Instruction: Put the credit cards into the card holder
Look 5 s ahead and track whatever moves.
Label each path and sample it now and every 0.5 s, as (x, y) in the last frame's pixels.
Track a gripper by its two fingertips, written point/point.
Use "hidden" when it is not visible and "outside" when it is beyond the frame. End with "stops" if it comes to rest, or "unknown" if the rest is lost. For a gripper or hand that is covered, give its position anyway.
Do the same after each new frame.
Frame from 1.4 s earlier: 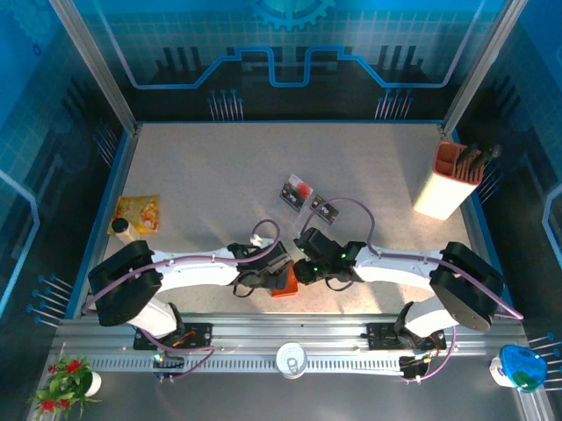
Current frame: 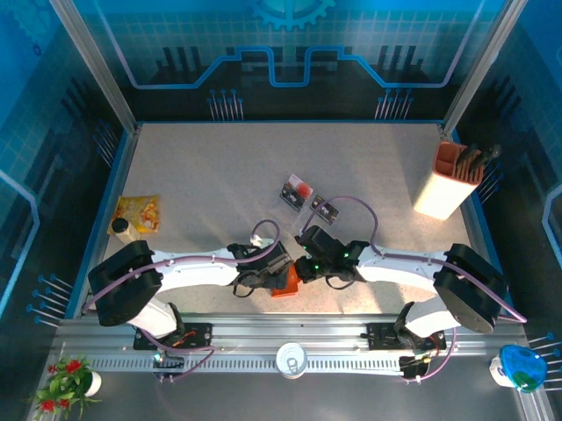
robot's left gripper: (248, 274)/(279, 278) (248, 274)/(279, 278) (248, 274)/(279, 278) (248, 274)/(279, 278) (246, 275)/(278, 277) (245, 276)/(276, 278) (246, 276)/(277, 278) (246, 276)/(277, 278) (245, 276)/(276, 278) (244, 273)/(275, 274) (227, 249)/(259, 247)
robot's right gripper: (299, 269)/(302, 267) (301, 269)/(302, 269) (295, 270)/(295, 270) (292, 271)/(293, 271) (290, 271)/(291, 271) (290, 271)/(290, 271) (291, 273)/(291, 273) (291, 276)/(292, 276) (290, 275)/(291, 274) (288, 265)/(300, 263) (309, 251)/(328, 248)

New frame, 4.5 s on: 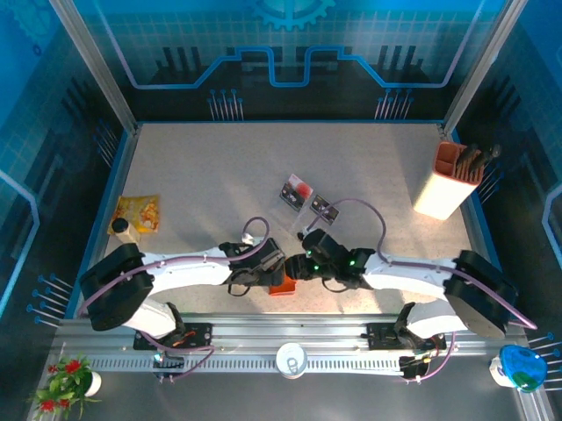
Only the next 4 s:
robot's left gripper: (244, 273)/(275, 274) (227, 250)/(259, 248) (192, 218)/(225, 212) (169, 217)/(201, 208) (159, 207)/(191, 198) (172, 202)/(201, 197) (180, 198)/(209, 196) (184, 197)/(213, 196) (185, 197)/(213, 196)
robot's right gripper: (288, 266)/(300, 264) (308, 251)/(327, 248) (359, 226)/(392, 227) (379, 219)/(413, 220) (374, 213)/(406, 212) (361, 206)/(392, 200) (370, 199)/(401, 198) (368, 195)/(398, 194) (367, 195)/(398, 194)

